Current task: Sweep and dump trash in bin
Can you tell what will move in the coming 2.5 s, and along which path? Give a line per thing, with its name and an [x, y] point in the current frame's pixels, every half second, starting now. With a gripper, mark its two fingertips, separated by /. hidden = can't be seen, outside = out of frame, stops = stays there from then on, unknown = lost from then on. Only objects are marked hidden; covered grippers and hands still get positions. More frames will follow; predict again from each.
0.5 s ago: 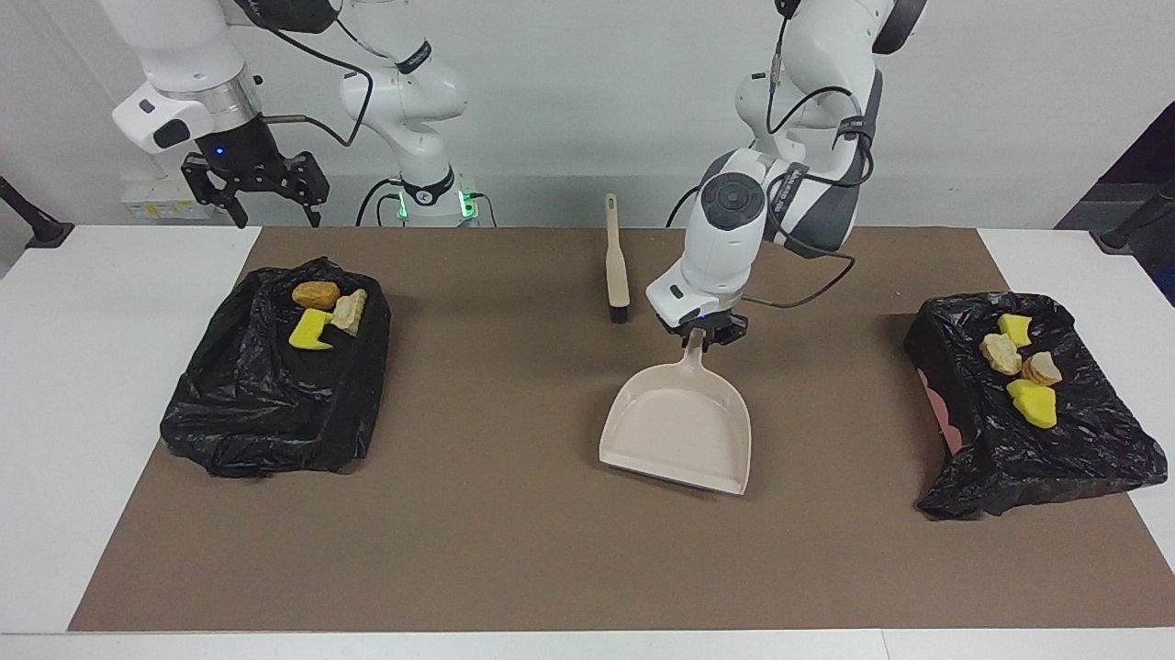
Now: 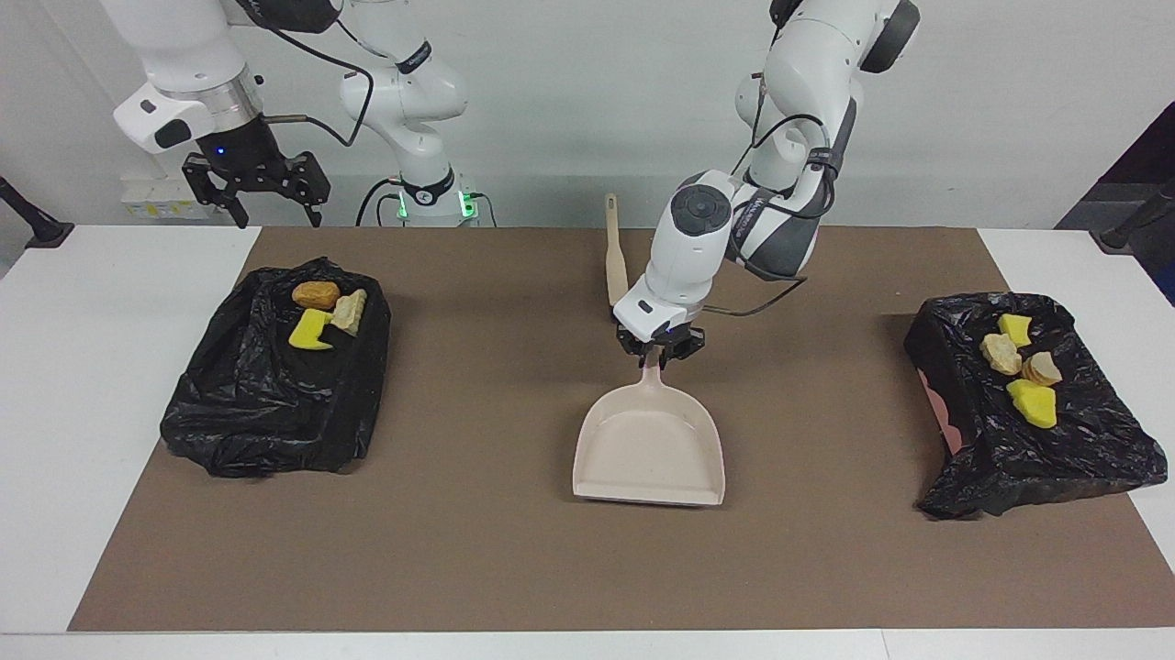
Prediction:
robot's left gripper: [642, 364]/[659, 366] [629, 371]/[646, 373] [619, 361]/[661, 365] [738, 343]/[796, 346] [859, 274]/[924, 277] [905, 219]/[972, 226]

